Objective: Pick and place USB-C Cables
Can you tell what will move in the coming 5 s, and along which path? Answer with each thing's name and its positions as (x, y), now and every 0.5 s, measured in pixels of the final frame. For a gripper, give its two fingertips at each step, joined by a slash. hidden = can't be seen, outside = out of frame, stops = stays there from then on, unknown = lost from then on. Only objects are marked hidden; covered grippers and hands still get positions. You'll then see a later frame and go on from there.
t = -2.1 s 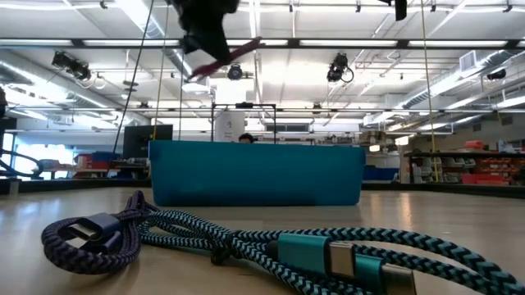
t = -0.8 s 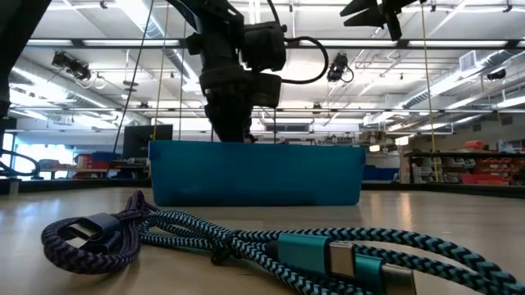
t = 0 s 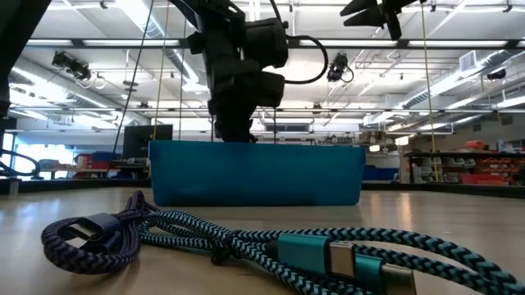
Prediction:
robot's left gripper: (244, 162)/(245, 157) (273, 94)/(280, 85) (203, 110)/(214, 104) (186, 98)/(205, 91) (85, 113)/(123, 105) (191, 194)/(225, 187) (187, 174)/(222, 167) (64, 181)/(110, 180) (77, 182)/(113, 182) (91, 190)/(145, 190) (109, 191)/(163, 191)

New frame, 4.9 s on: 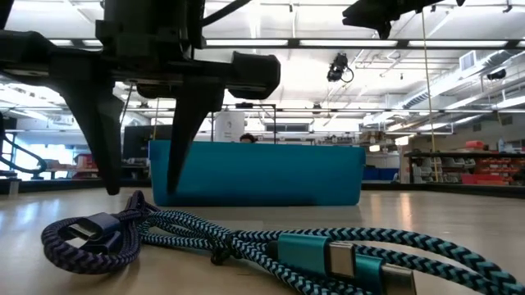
purple braided USB-C cable: (100, 234) (100, 234) hidden hidden hidden hidden (243, 86) (254, 116) (266, 146) (266, 147) hidden
teal braided USB-C cable: (325, 256) (325, 256) (332, 255) (339, 255) (345, 255) stops
robot's left gripper: (113, 190)/(167, 190) (102, 228)/(160, 227) (133, 238)/(149, 237) (189, 147)/(192, 147) outside (258, 62)/(258, 61) (246, 94)/(245, 93) (244, 155)/(244, 154) (276, 153)/(277, 153) (276, 155)/(276, 154) (274, 157)/(276, 154)

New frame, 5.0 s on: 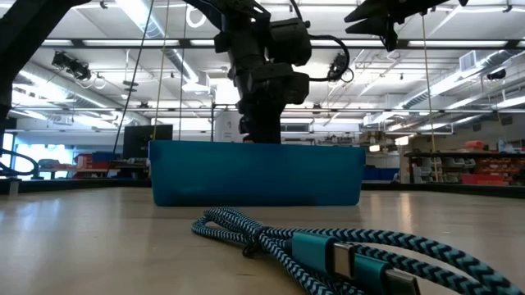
teal braided USB-C cable: (345, 255) (345, 255) (345, 255) (345, 255) (345, 255) (345, 255) (345, 255) (345, 255) (345, 255) (291, 258) (281, 258)
robot's left gripper: (274, 157)/(276, 154) (267, 157)/(272, 153) (249, 69)/(254, 64) (219, 8)/(223, 4) (174, 25)/(176, 24) (162, 18)/(164, 16) stops
robot's right gripper: (345, 21)/(346, 31) (345, 21)/(346, 31) outside/(347, 11) outside outside outside (483, 62)/(488, 154) (453, 91)/(469, 200) (393, 134)/(408, 211) (312, 133)/(345, 252) (306, 200)/(339, 280)

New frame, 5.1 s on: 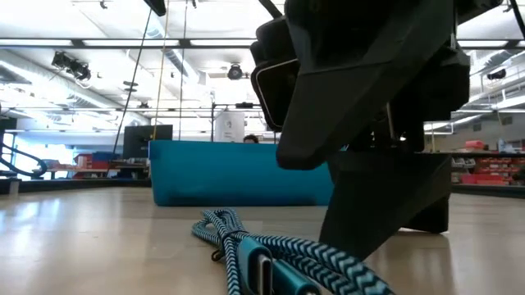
teal braided USB-C cable: (281, 258) (281, 258) (281, 258) (281, 258) (281, 258) (281, 258) (281, 258) (291, 259) (320, 227) (346, 179) hidden
robot's left gripper: (163, 16)/(164, 15) (154, 18)/(154, 16) outside outside (222, 22)/(219, 7) (218, 90)/(185, 65) (246, 169)/(192, 169) (253, 224)/(191, 238) (223, 220)/(219, 221) (292, 110)/(291, 108) (254, 69)/(255, 68)
robot's right gripper: (298, 205)/(332, 280) outside outside outside outside outside outside outside outside outside outside

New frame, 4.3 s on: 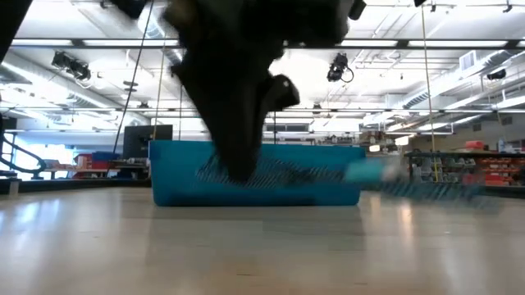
blue plastic bin: (257, 174) (257, 174) (257, 174) (258, 174) (258, 174) (258, 174) (258, 174) (258, 174) (258, 174) (244, 174) (244, 174)
robot's left gripper: (238, 179)/(236, 179) (306, 50)/(306, 49) (253, 102)/(254, 102) (225, 178)/(225, 178) (229, 176)/(231, 176) (231, 125)/(236, 124) (220, 18)/(229, 16) outside stops
robot's right gripper: outside outside outside outside outside outside (339, 4)/(335, 19) (311, 83)/(312, 94) (340, 125)/(342, 139) (322, 148)/(328, 159) (306, 135)/(313, 147)

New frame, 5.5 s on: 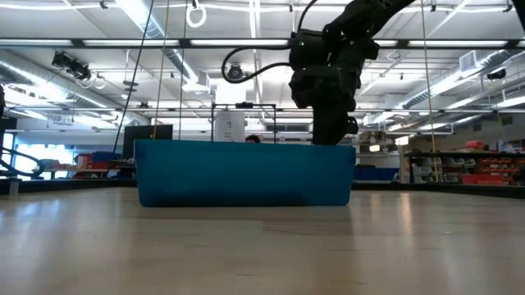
blue plastic bin: (244, 174) (244, 174) (244, 174) (244, 174) (244, 174) (265, 171) (290, 168) (287, 170) (283, 172) (279, 175) (283, 174)
robot's right gripper: (315, 141)/(322, 151) (306, 140)/(313, 150) (312, 144)/(320, 153) (309, 144)/(321, 153) (306, 146)/(318, 155) (327, 164)/(338, 172) (353, 165)/(354, 166) (345, 170)/(345, 170) (342, 174)/(343, 174) (348, 174)/(348, 174) (360, 172)/(360, 172)

